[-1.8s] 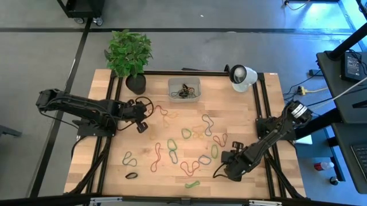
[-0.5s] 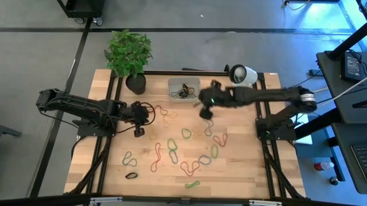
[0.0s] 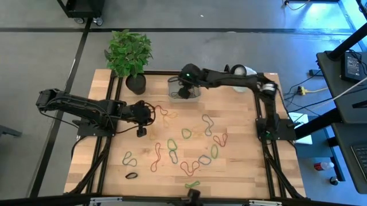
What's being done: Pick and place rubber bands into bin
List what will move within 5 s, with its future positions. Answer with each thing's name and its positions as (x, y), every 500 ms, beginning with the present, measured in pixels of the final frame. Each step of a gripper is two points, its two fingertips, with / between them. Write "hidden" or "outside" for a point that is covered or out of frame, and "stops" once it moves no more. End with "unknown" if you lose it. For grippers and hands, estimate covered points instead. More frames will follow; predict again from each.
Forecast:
robot's left gripper: (154, 121)/(154, 121) (154, 121)/(154, 121) (154, 120)/(154, 121) (154, 120)/(154, 121) (154, 120)/(154, 121) (150, 122)/(150, 122) (139, 139)/(139, 139) (127, 148)/(130, 151) (125, 152)/(128, 155) (129, 151)/(129, 151) (149, 137)/(149, 137)
robot's right gripper: (181, 82)/(181, 82) (178, 87)/(179, 84) (183, 92)/(184, 88) (181, 88)/(183, 84) (182, 86)/(183, 85) (203, 110)/(203, 110) (219, 126)/(219, 126) stops

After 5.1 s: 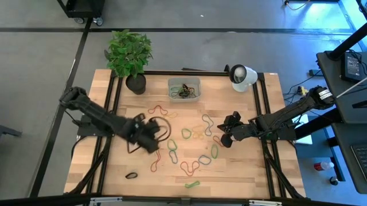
teal rubber band: hidden (181, 118) (186, 117) hidden hidden hidden hidden hidden hidden (185, 93) (185, 93)
robot's left gripper: (155, 132)/(155, 132) (184, 96)/(184, 96) (187, 103)/(187, 103) (190, 109)/(191, 113) (187, 112)/(188, 116) (191, 114)/(191, 114) (193, 88)/(193, 88) (187, 89)/(188, 89) (184, 90)/(187, 94) (181, 86)/(184, 90) (174, 97)/(175, 100)

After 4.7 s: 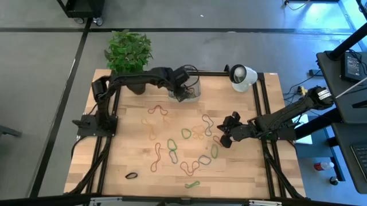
blue rubber band: (205, 160) (205, 160) (205, 160) (205, 160) (205, 160) hidden hidden hidden hidden hidden (177, 92)
robot's left gripper: (178, 87)/(181, 91) (170, 108)/(170, 108) (154, 123)/(154, 123) (148, 119)/(148, 119) (149, 117)/(149, 117) stops
robot's right gripper: (217, 128)/(217, 127) (217, 128)/(217, 127) (216, 127)/(216, 127) (213, 131)/(214, 128) (207, 149)/(207, 146) (204, 154)/(205, 151) (205, 159)/(206, 156) (207, 154)/(207, 154) (203, 131)/(203, 131) (192, 90)/(192, 90) (181, 85)/(181, 85)

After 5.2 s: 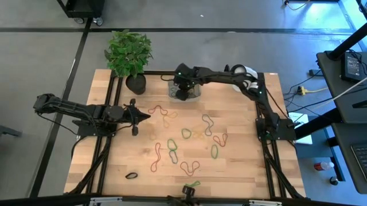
robot's left gripper: (151, 116)/(151, 117) (151, 116)/(151, 116) (151, 116)/(151, 116) (151, 116)/(151, 116) (151, 117)/(151, 117) (152, 127)/(152, 127) (142, 153)/(142, 153) (132, 169)/(133, 172) (129, 173)/(130, 175) (141, 165)/(141, 165) (169, 131)/(169, 131)
robot's right gripper: (180, 88)/(180, 88) (181, 91)/(182, 88) (180, 88)/(182, 84) (192, 87)/(192, 87) (208, 109)/(208, 108) (216, 123)/(216, 123) (218, 124)/(218, 124) (217, 124)/(217, 124) (215, 124)/(215, 124) stops

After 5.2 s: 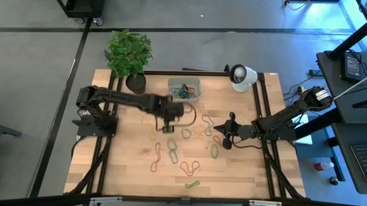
robot's left gripper: (174, 116)/(174, 116) (183, 90)/(183, 90) (182, 91)/(182, 91) (179, 89)/(181, 93) (172, 90)/(174, 94) (155, 112)/(156, 114) (150, 123)/(150, 123) (150, 126)/(150, 127) stops
robot's right gripper: (214, 128)/(214, 128) (213, 134)/(213, 134) (213, 134)/(213, 133) (213, 133)/(213, 133) (213, 133)/(213, 133) (213, 133)/(213, 133) (203, 127)/(204, 122) (186, 130)/(186, 124) (187, 133)/(188, 128) (188, 127)/(188, 127) (190, 88)/(191, 87)

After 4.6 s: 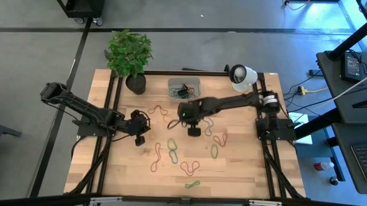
robot's left gripper: (151, 129)/(151, 129) (151, 128)/(151, 128) (151, 127)/(151, 127) (151, 126)/(151, 127) (151, 126)/(151, 127) (151, 126)/(151, 127) (152, 125)/(152, 125) (155, 133)/(155, 133) (160, 144)/(160, 145) (159, 141)/(159, 145) (158, 145)/(158, 145)
robot's right gripper: (188, 122)/(188, 122) (190, 83)/(190, 83) (191, 87)/(191, 87) (192, 89)/(193, 85) (190, 85)/(193, 80) (191, 83)/(193, 79) (195, 105)/(196, 105) (206, 130)/(206, 130) (208, 132)/(208, 132) stops

